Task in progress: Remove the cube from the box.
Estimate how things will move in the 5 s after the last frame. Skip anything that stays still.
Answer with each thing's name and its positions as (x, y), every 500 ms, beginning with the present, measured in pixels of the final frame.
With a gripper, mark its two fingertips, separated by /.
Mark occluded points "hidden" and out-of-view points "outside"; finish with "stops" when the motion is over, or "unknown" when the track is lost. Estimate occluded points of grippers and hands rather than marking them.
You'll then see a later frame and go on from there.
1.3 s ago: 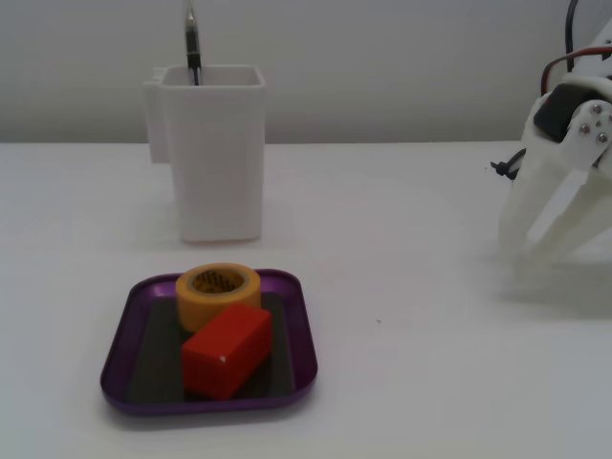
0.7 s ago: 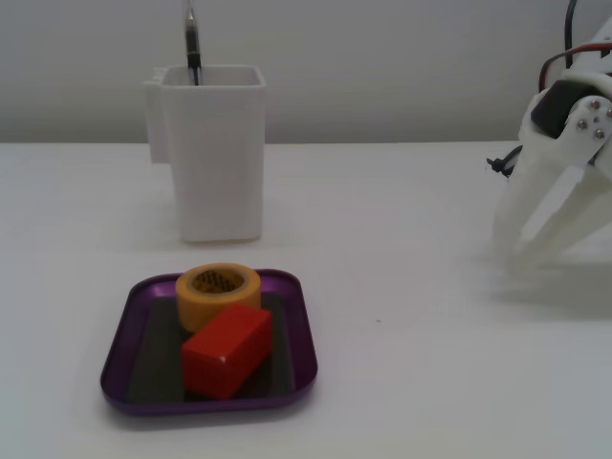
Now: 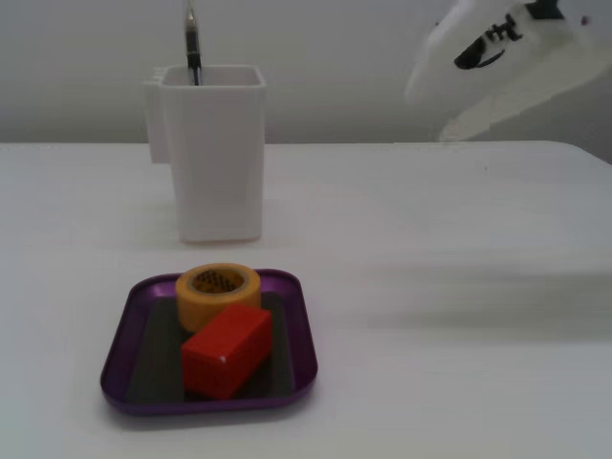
red block: (227, 351) (226, 351) (223, 351) (221, 350) (224, 353) (206, 315) (268, 287) (362, 292) (429, 299) (391, 312) (377, 315)
purple tray: (210, 342) (210, 342) (210, 342) (210, 342) (210, 345) (208, 357) stops
yellow tape roll: (218, 299) (218, 299) (218, 299) (218, 299) (219, 302) (225, 311) stops
white robot gripper: (407, 99)/(443, 139) (236, 214)/(341, 249) (150, 305)/(262, 331) (162, 322)/(272, 345) (189, 338)/(288, 355) (179, 302)/(250, 317) (236, 277)/(303, 288) (322, 284)/(385, 285) (384, 292)/(444, 286) (348, 298)/(415, 299) (320, 286)/(408, 305)

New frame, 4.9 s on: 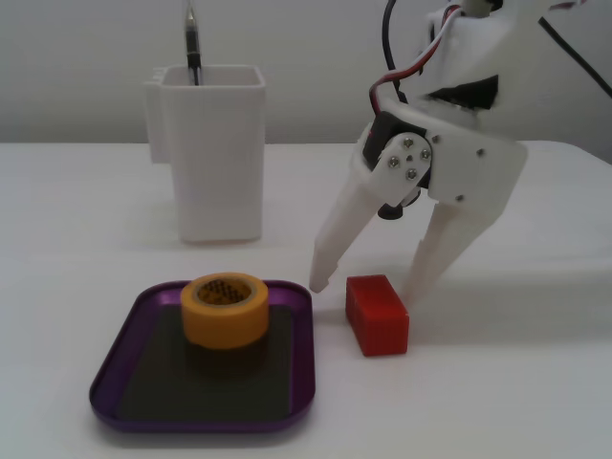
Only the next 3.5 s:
white robot gripper: (317, 290)/(404, 308) (342, 144)/(415, 195) (397, 164)/(454, 223) (430, 202)/(473, 243) (455, 227)/(481, 249) (470, 236)/(483, 251) stops

